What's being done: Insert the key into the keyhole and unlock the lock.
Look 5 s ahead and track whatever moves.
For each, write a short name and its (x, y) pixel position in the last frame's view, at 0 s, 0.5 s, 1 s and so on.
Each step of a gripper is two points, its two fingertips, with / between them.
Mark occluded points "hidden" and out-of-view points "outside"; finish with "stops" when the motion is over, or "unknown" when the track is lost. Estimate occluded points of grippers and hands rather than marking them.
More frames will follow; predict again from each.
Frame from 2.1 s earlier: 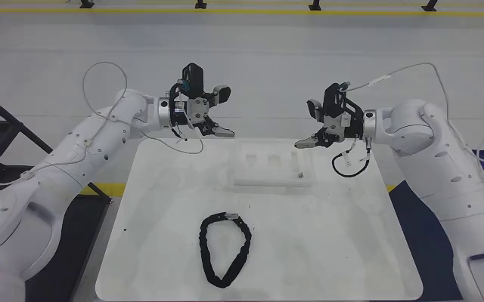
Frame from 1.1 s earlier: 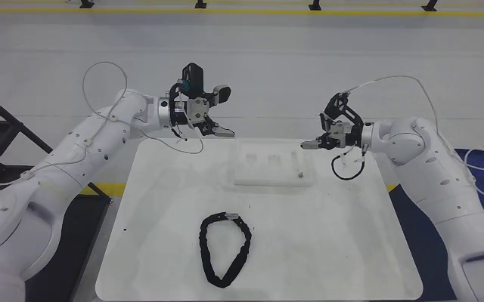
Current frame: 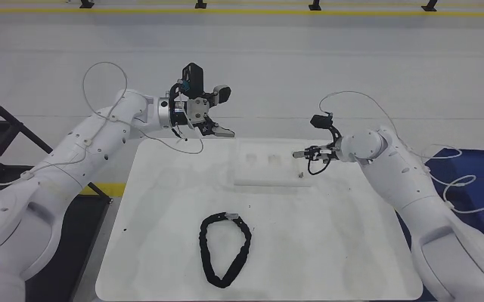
small silver key: (301, 175) (301, 175) (301, 175) (301, 175) (300, 175) (299, 174) (296, 170) (294, 161) (291, 161) stops
robot's right gripper: (292, 155)/(320, 156) (292, 155)/(322, 157) (284, 159)/(315, 158) (280, 174)/(315, 167) (290, 176)/(307, 173) (296, 174)/(303, 174) (299, 172)/(299, 172) (299, 160)/(300, 160) (291, 157)/(291, 157) stops

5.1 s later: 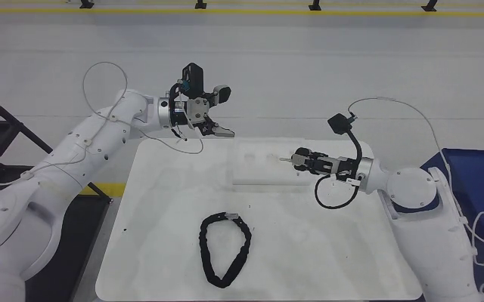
black sleeved chain lock: (225, 249) (225, 249) (225, 249) (225, 249) (225, 249) (225, 249) (225, 249) (225, 249) (225, 249) (226, 246) (228, 239)
robot's left gripper: (229, 89)/(234, 136) (230, 90)/(235, 137) (227, 129)/(229, 171) (226, 156)/(225, 197) (226, 164)/(225, 203) (226, 164)/(227, 204) (228, 182)/(224, 223) (230, 195)/(222, 234) (233, 204)/(226, 233) (232, 215)/(232, 216) (240, 200)/(239, 202)

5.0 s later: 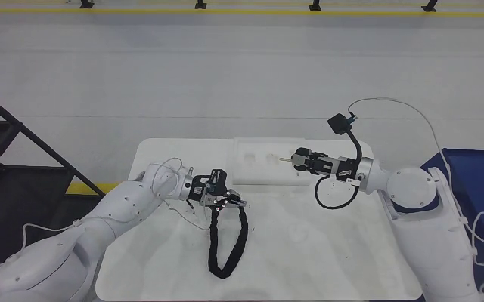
small silver key: (289, 160) (287, 174) (289, 176) (288, 180) (284, 188) (281, 192) (279, 193) (279, 193) (277, 193) (274, 194) (273, 189)
black sleeved chain lock: (228, 239) (239, 217) (246, 211) (252, 200) (254, 202) (255, 207) (256, 206) (256, 207) (257, 209) (257, 210) (255, 207)
robot's left gripper: (240, 200)/(239, 202) (250, 185)/(249, 187) (260, 179)/(259, 181) (260, 179)/(260, 180) (262, 183)/(262, 185) (264, 188)/(264, 190) (264, 188)/(264, 190) (264, 189)/(264, 191) (265, 189)/(264, 191) stops
robot's right gripper: (291, 157)/(291, 157) (287, 170)/(288, 170) (291, 174)/(291, 174) (291, 175)/(291, 175) (285, 186)/(285, 186) (281, 186)/(282, 186) (282, 186)/(282, 186) (279, 189)/(280, 188) (279, 191)/(279, 191) (276, 189)/(276, 189) (271, 187)/(273, 186)

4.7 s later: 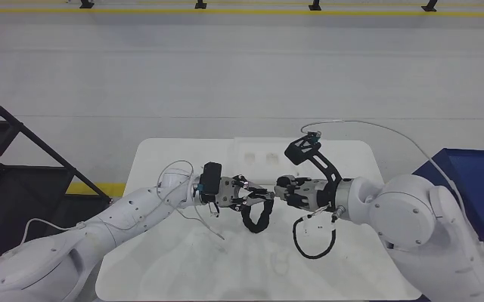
small silver key: (273, 195) (272, 185) (272, 177) (272, 180) (273, 183) (272, 186) (272, 188) (272, 188) (269, 189) (263, 198) (264, 205)
black sleeved chain lock: (257, 211) (253, 204) (250, 199) (249, 204) (249, 207) (250, 207) (255, 214) (260, 218) (260, 217) (256, 220) (255, 223)
robot's left gripper: (267, 193)/(267, 195) (266, 187)/(266, 189) (257, 178)/(257, 180) (256, 184)/(256, 185) (259, 184)/(259, 186) (261, 187)/(261, 188) (263, 189)/(263, 190) (262, 190)/(262, 191) (252, 187)/(252, 188) (249, 198)/(250, 199) (250, 181)/(251, 207)
robot's right gripper: (274, 188)/(275, 188) (263, 189)/(282, 175) (275, 214)/(297, 171) (274, 215)/(295, 170) (274, 221)/(283, 162) (270, 190)/(272, 179) (269, 184)/(269, 183) (268, 188)/(269, 186) (266, 207)/(284, 162) (270, 204)/(286, 160) (275, 199)/(288, 158)

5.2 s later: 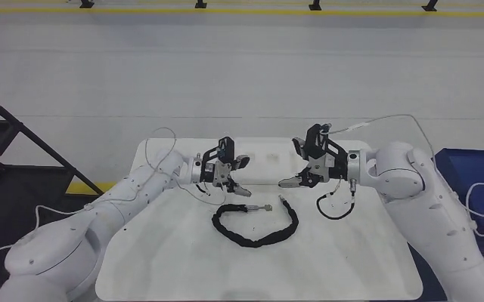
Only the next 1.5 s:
robot's left gripper: (248, 159)/(250, 196) (236, 109)/(241, 150) (227, 93)/(234, 129) (227, 93)/(234, 129)
robot's right gripper: (280, 187)/(290, 145) (290, 154)/(300, 111) (293, 140)/(301, 97) (293, 140)/(301, 97)

